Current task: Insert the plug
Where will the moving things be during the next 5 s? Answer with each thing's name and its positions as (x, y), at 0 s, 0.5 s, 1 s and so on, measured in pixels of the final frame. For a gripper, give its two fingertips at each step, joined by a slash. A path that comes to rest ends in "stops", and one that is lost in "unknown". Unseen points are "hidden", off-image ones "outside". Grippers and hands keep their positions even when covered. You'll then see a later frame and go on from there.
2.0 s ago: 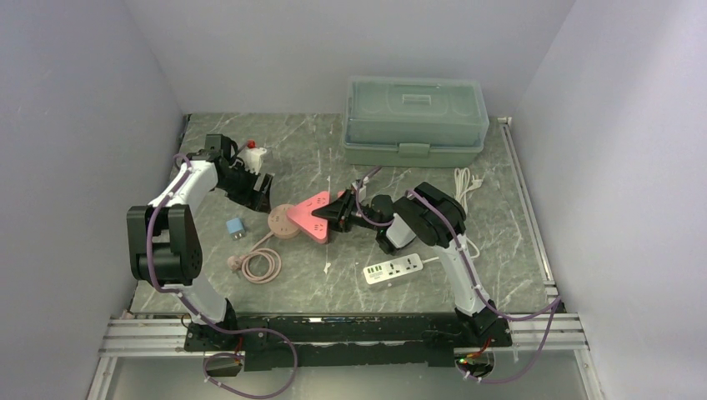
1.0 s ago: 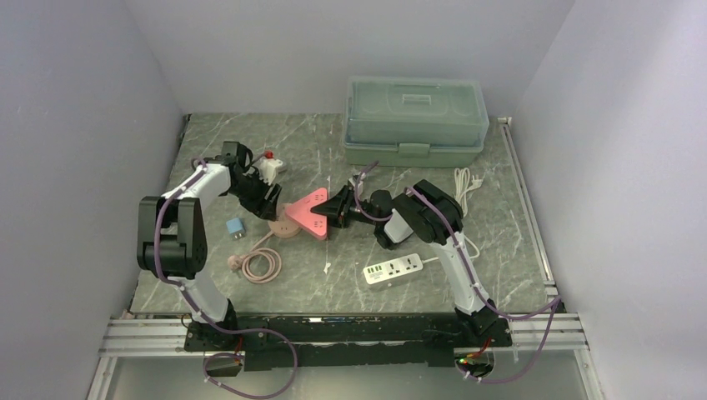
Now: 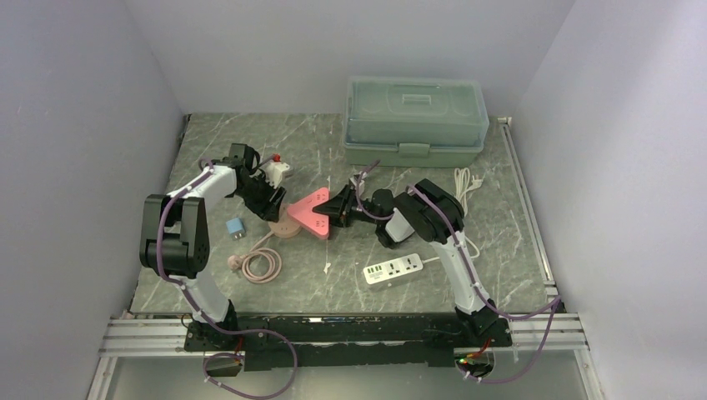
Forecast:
robot's left gripper: (268, 212)/(278, 220) (269, 212)/(279, 221) (272, 190)/(284, 200) (288, 202)/(295, 210) (291, 205)/(295, 210) (293, 207)/(295, 210) (292, 209)/(293, 212) (289, 213)/(289, 213) (287, 213)/(287, 213) (280, 220)/(280, 220) (277, 209)/(279, 211)

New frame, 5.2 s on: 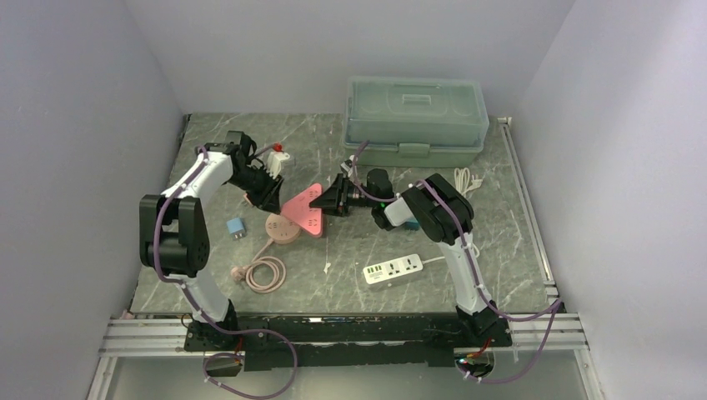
robot's left gripper: (278, 209)/(280, 212) (278, 212)/(280, 215) (279, 212)/(281, 215) (279, 213)/(282, 215) (282, 209)/(285, 211) (287, 211)/(289, 214) (287, 212)/(289, 214) (287, 212)/(289, 214) (288, 213)/(289, 215) (299, 203)/(300, 205) (296, 201)/(297, 203)

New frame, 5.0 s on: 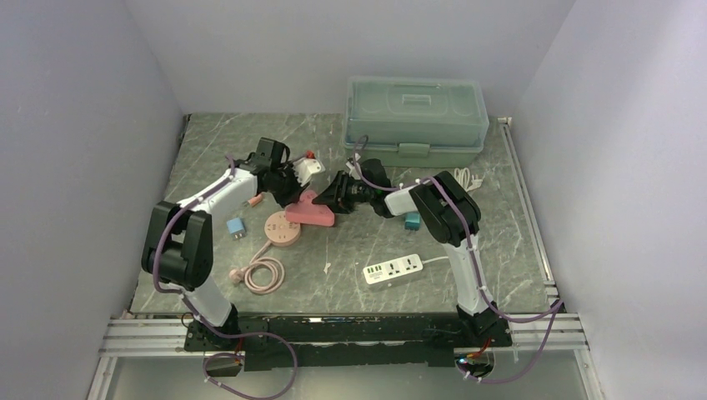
pink triangular power strip: (310, 210) (314, 218) (316, 222) (322, 213) (334, 220) (347, 232) (356, 246) (361, 254) (355, 225) (342, 171) (326, 161)
robot's left gripper: (296, 201)/(298, 203) (271, 210)/(279, 218) (273, 205)/(284, 214) (280, 201)/(293, 211) (286, 202)/(298, 221) (283, 207)/(295, 227) (282, 207)/(294, 228) (283, 206)/(294, 227) (281, 205)/(295, 224) (291, 187)/(304, 205) (298, 163)/(306, 165)
robot's right gripper: (314, 204)/(319, 209) (315, 212)/(321, 216) (319, 212)/(325, 215) (323, 196)/(329, 197) (346, 197)/(354, 195) (353, 221)/(362, 216) (348, 233)/(357, 228) (351, 249)/(368, 240) (347, 240)/(356, 235) (341, 167)/(352, 167) (326, 163)/(334, 162)

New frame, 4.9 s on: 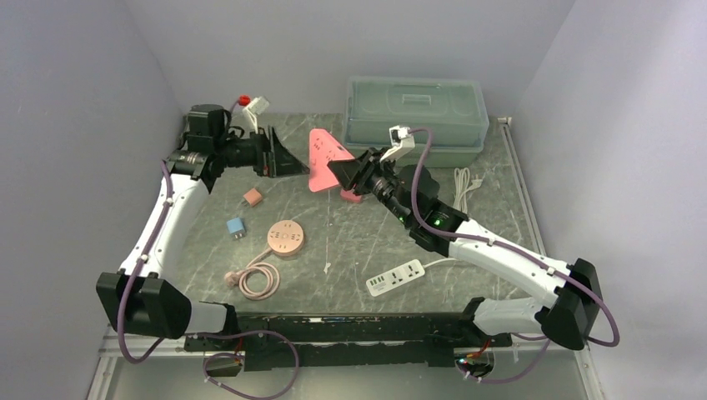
pink triangular power strip: (328, 160) (315, 166) (306, 170) (314, 196) (312, 209) (307, 206) (311, 213) (372, 247) (430, 279) (432, 262) (406, 224)
white power strip: (395, 277) (395, 277) (395, 277) (395, 277) (395, 277) (395, 277) (395, 277) (395, 277) (395, 277) (395, 277) (374, 269)
robot's left gripper: (299, 168)/(309, 170) (300, 158)/(297, 159) (296, 156)/(293, 159) (306, 185)/(306, 188) (304, 195)/(305, 199) (309, 186)/(309, 192) (311, 189)/(311, 194) (307, 195)/(311, 210) (305, 200)/(310, 214) (305, 200)/(310, 214) (305, 206)/(310, 219)
robot's right gripper: (330, 162)/(338, 162) (313, 171)/(318, 167) (316, 173)/(327, 162) (311, 186)/(317, 173) (310, 204)/(315, 192) (311, 223)/(317, 215) (310, 207)/(312, 201) (362, 237)/(371, 234) (426, 269)/(438, 269) (428, 258)/(439, 259) (399, 218)/(410, 218)

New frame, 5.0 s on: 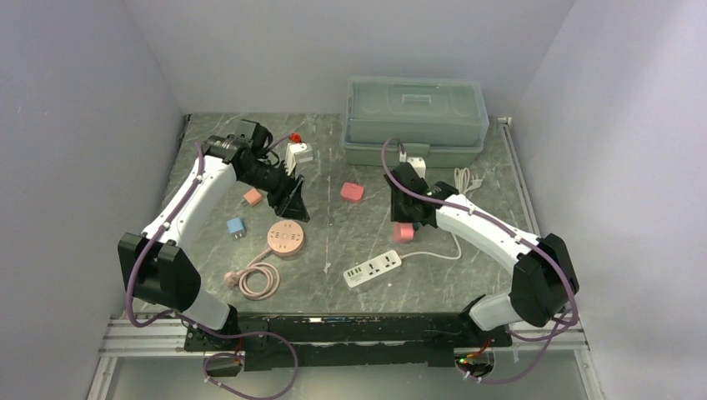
pink triangular power strip: (404, 221) (401, 220) (431, 240) (444, 230) (446, 229) (432, 225) (413, 229) (396, 238) (391, 235) (390, 217) (384, 207)
white power strip: (372, 269) (372, 269) (372, 269) (371, 266) (363, 244) (356, 243) (356, 249) (356, 252) (353, 248) (350, 244) (349, 243)
robot's left gripper: (305, 206)/(310, 219) (303, 218)/(308, 230) (339, 242)/(342, 265) (357, 255)/(361, 281) (358, 251)/(361, 263) (335, 235)/(344, 244) (339, 248)/(359, 264) (326, 213)/(347, 226) (322, 219)/(337, 237) (334, 204)/(347, 221) (350, 186)/(359, 193)
robot's right gripper: (397, 215)/(407, 215) (394, 211)/(404, 212) (427, 230)/(438, 233) (444, 222)/(454, 226) (447, 221)/(457, 226) (431, 213)/(440, 218) (417, 216)/(424, 221) (396, 230)/(402, 236) (393, 226)/(398, 232) (392, 209)/(398, 213) (381, 201)/(385, 201)

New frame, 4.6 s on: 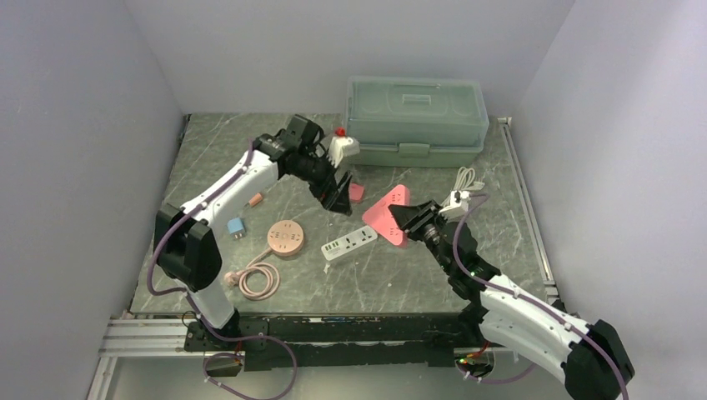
pink triangular power strip: (390, 214) (384, 206) (380, 196) (375, 182) (373, 184) (373, 196) (391, 224) (392, 241) (388, 238) (384, 237) (382, 237)
robot's left gripper: (339, 196)/(351, 212) (349, 191)/(358, 196) (352, 197)/(357, 198) (355, 195)/(357, 193) (351, 195)/(352, 193) (347, 196)/(348, 196) (328, 197)/(342, 208) (318, 216)/(327, 234) (316, 235)/(321, 255) (318, 246)/(321, 262) (325, 254)/(327, 264)
robot's right gripper: (392, 205)/(397, 208) (382, 199)/(386, 199) (381, 185)/(384, 185) (377, 171)/(380, 171) (373, 176)/(377, 175) (371, 178)/(373, 178) (398, 219)/(400, 224) (399, 230)/(400, 238) (396, 227)/(396, 234) (390, 227)/(391, 233) (387, 226)/(387, 233)

